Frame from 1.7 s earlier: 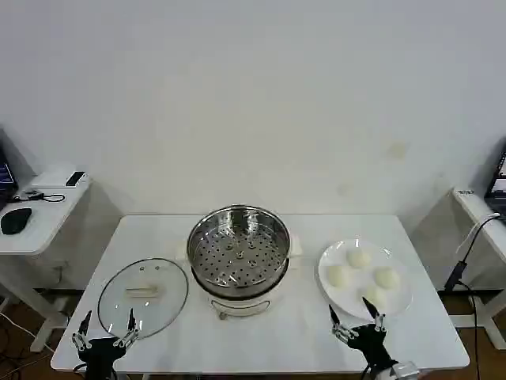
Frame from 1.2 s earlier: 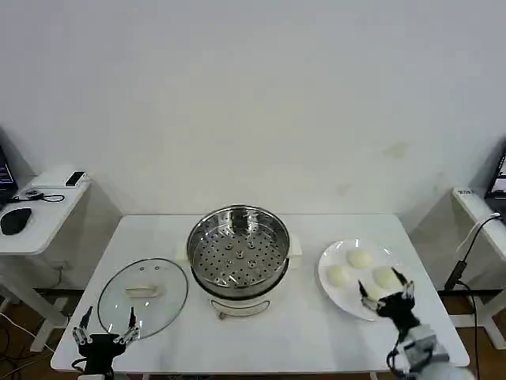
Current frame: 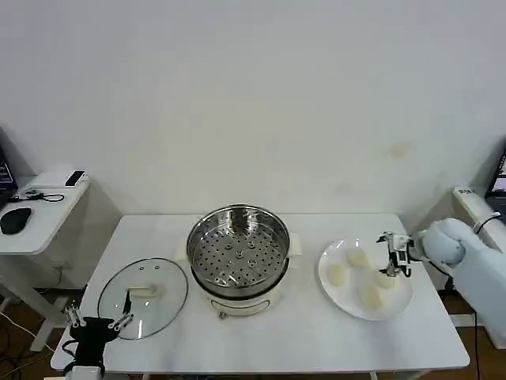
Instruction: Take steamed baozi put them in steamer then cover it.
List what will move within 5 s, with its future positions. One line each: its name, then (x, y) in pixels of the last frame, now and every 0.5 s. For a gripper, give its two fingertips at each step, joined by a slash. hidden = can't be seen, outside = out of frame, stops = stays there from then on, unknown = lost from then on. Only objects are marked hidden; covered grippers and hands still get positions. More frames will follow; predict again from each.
white baozi: (358, 258) (358, 258) (358, 258) (357, 258) (356, 250) (346, 219) (299, 188) (250, 210) (236, 227) stops
robot's right gripper: (372, 273)/(369, 249) (363, 273)/(360, 251) (360, 271)/(357, 250) (359, 268)/(357, 253) (360, 258)/(358, 243) (339, 214)/(336, 197) (280, 202)/(274, 185) (247, 228)/(234, 216) (242, 236)/(227, 228) (245, 236)/(223, 225) (266, 220)/(244, 204)

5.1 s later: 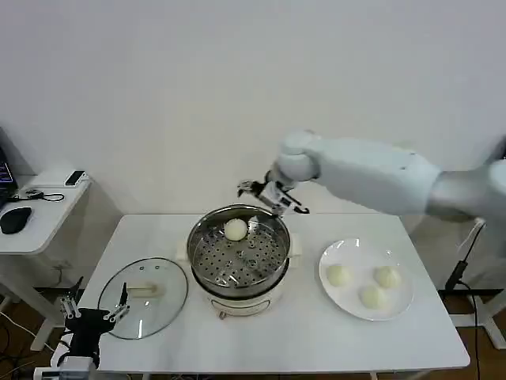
white baozi: (338, 275) (338, 275) (338, 275) (338, 275) (338, 275) (337, 274) (340, 262) (332, 233) (291, 207) (244, 217) (217, 239)
robot's left gripper: (89, 274)/(126, 279) (93, 260)/(130, 267) (99, 259)/(135, 267) (95, 260)/(131, 268) (90, 262)/(126, 270) (91, 262)/(127, 270) (92, 261)/(129, 268) (91, 258)/(128, 266) (85, 257)/(123, 265) stops
robot's right gripper: (278, 216)/(258, 198) (341, 242)/(329, 218) (353, 280)/(345, 254) (346, 293)/(340, 268) (336, 290)/(331, 267) (336, 288)/(332, 268) (341, 277)/(336, 258) (328, 238)/(325, 217) (279, 212)/(275, 190) (228, 237)/(226, 215) (211, 258)/(210, 236)

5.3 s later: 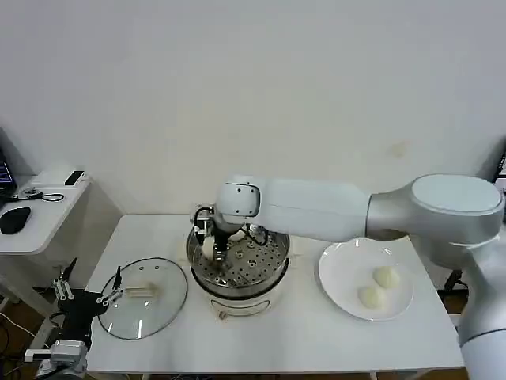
white baozi: (372, 297) (372, 297) (372, 297) (372, 297) (372, 297) (372, 297) (372, 297) (375, 296) (373, 287) (358, 250) (311, 211)
robot's left gripper: (82, 256)/(120, 263) (82, 258)/(120, 265) (86, 255)/(123, 262) (96, 256)/(132, 264) (103, 259)/(138, 267) (100, 260)/(135, 268) (97, 262)/(132, 270) (99, 262)/(134, 270) (98, 262)/(134, 270) (96, 260)/(132, 268) (91, 263)/(127, 270)
robot's right gripper: (210, 264)/(208, 242) (212, 262)/(211, 236) (250, 236)/(247, 209) (326, 251)/(319, 225) (380, 290)/(371, 263) (388, 312)/(379, 285) (379, 315)/(370, 289) (373, 311)/(367, 291) (374, 303)/(368, 285) (357, 252)/(353, 234) (301, 218)/(294, 199)

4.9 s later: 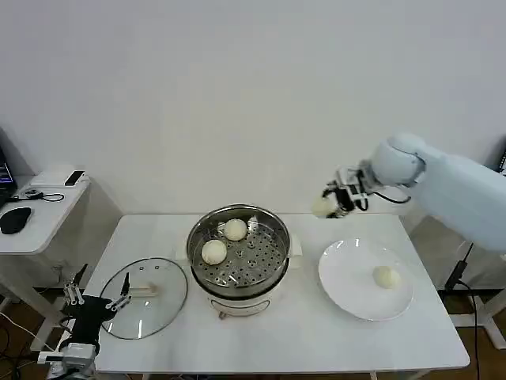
white baozi: (324, 207) (259, 228) (244, 264) (240, 272) stops
white baozi: (387, 277) (387, 277) (387, 277) (387, 277) (387, 277) (387, 277) (387, 277) (387, 277) (387, 277) (387, 277) (383, 268)
robot's left gripper: (93, 263)/(129, 270) (81, 266)/(119, 272) (75, 267)/(113, 273) (75, 268)/(113, 273) (79, 267)/(117, 273) (89, 263)/(125, 271) (98, 261)/(133, 270) stops
robot's right gripper: (314, 218)/(308, 198) (259, 246)/(247, 228) (249, 277)/(233, 263) (251, 285)/(228, 269) (253, 260)/(231, 242) (305, 239)/(291, 216) (373, 266)/(364, 241) (395, 287)/(389, 262) (395, 291)/(391, 266) (388, 290)/(385, 272) (386, 282)/(384, 265)

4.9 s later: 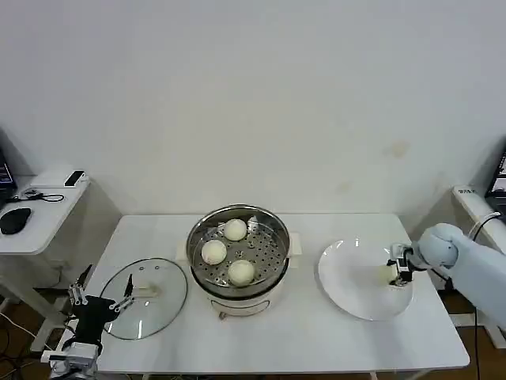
white baozi: (386, 274) (371, 242) (315, 213) (265, 225) (255, 241) (257, 243) stops
robot's left gripper: (97, 263)/(133, 272) (98, 260)/(133, 268) (96, 258)/(132, 266) (91, 260)/(127, 268) (88, 261)/(125, 269) (89, 261)/(126, 269) (90, 262)/(126, 270) (86, 267)/(122, 273) (78, 278)/(110, 288) (106, 289)/(120, 305) (129, 286)/(134, 302)
robot's right gripper: (387, 286)/(385, 268) (370, 252)/(368, 234) (309, 223)/(308, 203) (259, 239)/(258, 219) (254, 255)/(254, 235) (257, 254)/(257, 229) (252, 234)/(255, 208) (246, 208)/(261, 183) (311, 199)/(340, 185) (384, 235)/(417, 231) (412, 254)/(448, 254)

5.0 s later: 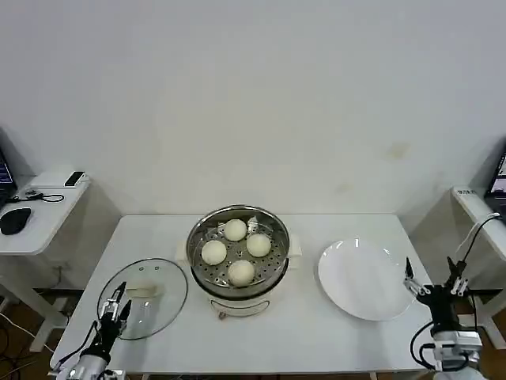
glass lid with cream handle: (143, 298) (143, 298) (143, 298) (134, 292) (121, 283) (116, 264) (132, 247) (174, 239) (206, 239) (236, 243) (240, 246)
robot's left gripper: (129, 286)/(134, 302) (140, 275)/(143, 291) (145, 274)/(145, 274) (143, 272)/(143, 272) (125, 264)/(125, 264) (92, 242)/(92, 242) (134, 224)/(134, 224) (175, 212)/(175, 212) (206, 213)/(206, 213) (237, 217)/(237, 217) (247, 222)/(247, 222)
robot's right gripper: (412, 254)/(448, 254) (423, 265)/(460, 266) (427, 270)/(465, 272) (427, 270)/(465, 271) (425, 269)/(462, 269) (416, 271)/(452, 269) (408, 279)/(444, 276) (391, 287)/(424, 283) (370, 289)/(402, 284) (363, 290)/(394, 284) (360, 291)/(391, 285)

